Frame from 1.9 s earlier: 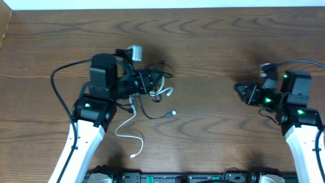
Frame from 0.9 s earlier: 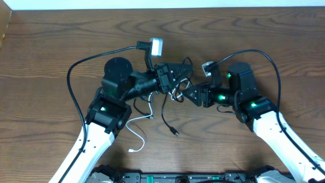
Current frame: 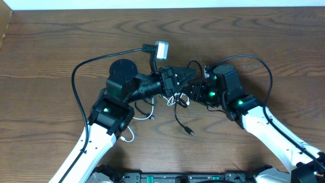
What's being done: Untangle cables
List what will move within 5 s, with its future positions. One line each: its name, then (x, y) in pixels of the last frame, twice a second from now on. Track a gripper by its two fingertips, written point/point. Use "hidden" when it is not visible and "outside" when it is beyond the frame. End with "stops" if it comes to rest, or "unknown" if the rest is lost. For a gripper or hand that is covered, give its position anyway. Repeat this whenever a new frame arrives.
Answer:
white cable: (156, 107) (154, 110) (153, 109) (154, 109) (158, 111) (157, 110) (158, 111) (159, 112) (160, 112) stops
long black cable: (176, 88) (171, 90) (170, 89) (162, 86) (174, 87) (172, 87) (171, 89) stops
black USB cable: (178, 100) (173, 102) (174, 101) (168, 96) (177, 90) (179, 89) (181, 93) (181, 94) stops
robot's left gripper: (196, 71)/(196, 71) (168, 75)/(169, 75) (167, 72)/(167, 72) (164, 64)/(165, 64) (151, 80)/(159, 75) (168, 92)/(175, 89) (172, 91)/(176, 91) (172, 90)/(173, 90) (172, 92)/(172, 92) (179, 97)/(179, 97) (179, 96)/(179, 97)
robot's right gripper: (183, 90)/(188, 92) (175, 99)/(183, 100) (164, 115)/(170, 109) (167, 108)/(167, 108) (183, 95)/(183, 95) (173, 88)/(173, 88) (171, 80)/(171, 80) (174, 88)/(174, 88) (170, 84)/(174, 82) (173, 81)/(173, 81) (173, 83)/(175, 83)

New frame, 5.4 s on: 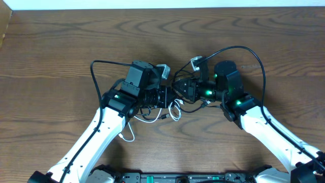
white cable: (161, 113) (161, 114) (160, 115) (158, 114) (157, 110) (154, 113) (154, 113) (156, 114) (158, 115) (159, 115) (161, 116)
long black cable: (173, 90) (173, 90) (174, 92) (178, 93) (183, 88) (189, 89) (185, 84) (189, 83) (192, 83) (193, 84) (194, 74)
black USB cable: (181, 96) (181, 96) (180, 97) (176, 96) (172, 88) (149, 89) (150, 90) (159, 93) (167, 96) (171, 99) (172, 99)
robot's left gripper: (176, 95)/(177, 95) (177, 96)/(178, 96) (178, 97)/(178, 97) (178, 96)/(179, 96) (142, 77)/(143, 77) (112, 67)/(113, 67) (118, 73)/(119, 73) (135, 78)/(136, 77) (150, 85)/(151, 85) (154, 87)/(155, 87) (159, 92)/(160, 92)
robot's right gripper: (173, 84)/(176, 83) (173, 84)/(175, 83) (176, 86)/(176, 86) (183, 88)/(183, 88) (212, 91)/(212, 91) (249, 53)/(249, 53) (237, 49)/(247, 48) (212, 66)/(224, 57) (210, 65)/(225, 55) (211, 67)/(221, 61) (215, 60)/(215, 60)

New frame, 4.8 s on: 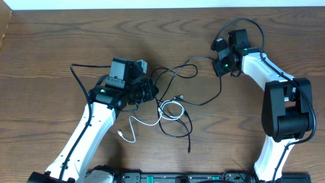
white cable: (159, 115) (163, 117) (164, 117) (166, 114) (169, 114) (169, 115) (169, 115) (169, 115) (169, 114) (169, 114) (160, 120)
long black cable: (192, 85) (198, 57) (215, 43) (224, 35) (224, 62) (223, 82) (223, 86) (223, 87) (222, 87) (222, 87) (226, 96)
black USB cable: (172, 100) (173, 97) (172, 97) (174, 95) (172, 97) (172, 98) (171, 102) (170, 103) (170, 103) (170, 103) (168, 109)
robot's left gripper: (158, 90)/(158, 89) (157, 95)/(158, 94) (155, 95)/(156, 95) (155, 96)/(156, 95) (155, 96)/(156, 96) (155, 95)/(156, 95) (156, 93)/(165, 91) (161, 83)/(170, 81) (165, 77)/(174, 70) (167, 80)/(173, 69) (156, 93)/(157, 93)
robot's right gripper: (216, 67)/(216, 67) (229, 19)/(229, 19) outside outside (272, 31)/(272, 31) (296, 74)/(296, 74) (277, 79)/(277, 79) (276, 82)/(276, 82) (275, 86)/(275, 86) (274, 85)/(274, 85) (283, 85)/(283, 85)

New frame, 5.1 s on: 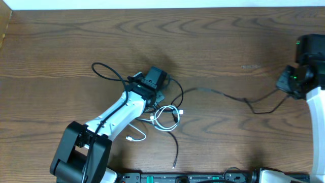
long black cable: (226, 99) (235, 117) (232, 123) (232, 125) (231, 125) (230, 126) (227, 121) (230, 101) (268, 87) (304, 97) (312, 92)
black USB cable: (168, 111) (172, 116) (172, 117) (172, 117) (172, 117) (172, 117) (173, 118) (176, 118) stops
robot's left gripper: (151, 98)/(152, 98) (177, 101)/(177, 101) (175, 101)/(175, 101) (171, 102)/(171, 102) (171, 101)/(172, 101) (171, 101)/(172, 101) (171, 101)/(172, 101) (168, 104)/(168, 104) (161, 103)/(162, 103) stops
robot's right gripper: (294, 87)/(294, 87) (249, 76)/(266, 76) (217, 94)/(233, 86) (212, 104)/(223, 94) (213, 111)/(223, 102) (220, 110)/(226, 107) (224, 107)/(224, 107) (256, 66)/(256, 66) (294, 57)/(294, 57) outside outside

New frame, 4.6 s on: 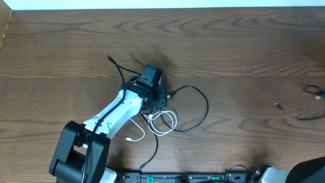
white cable: (155, 124) (155, 124) (155, 124) (156, 122) (162, 113) (164, 108) (166, 105) (164, 108) (164, 108) (164, 108) (171, 99)
long black cable: (312, 101) (312, 90) (305, 91) stops
black USB cable: (177, 117) (177, 117) (177, 117) (178, 112) (181, 98) (183, 85) (182, 84) (179, 91) (179, 93) (186, 89) (202, 60)
robot's left gripper: (161, 102)/(162, 102) (162, 101)/(162, 101) (162, 101)/(162, 101) (181, 93)/(181, 93) (186, 85)/(187, 85) (197, 65)/(197, 65) (199, 68)/(199, 68) (186, 71)/(187, 71) (193, 69)/(193, 68) (194, 73)/(196, 72) (156, 85)/(162, 83)
robot's right gripper: outside outside outside (271, 63)/(284, 68) (220, 96)/(234, 96) (203, 101)/(218, 97) (201, 98)/(215, 93) (191, 92)/(198, 82) (189, 88)/(193, 80) (192, 84)/(192, 84) (220, 61)/(220, 61)

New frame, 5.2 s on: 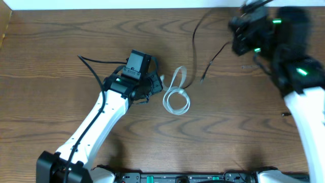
white cable: (176, 94) (199, 79) (222, 64) (241, 52) stops
black USB cable: (211, 41) (250, 38) (289, 35) (317, 32) (304, 27) (299, 26) (320, 40) (311, 71) (307, 68) (305, 70) (305, 72)
robot's right gripper: (233, 18)/(233, 18) (250, 7)/(250, 7) outside outside outside outside outside outside outside (311, 67)/outside (259, 49)/(278, 57)

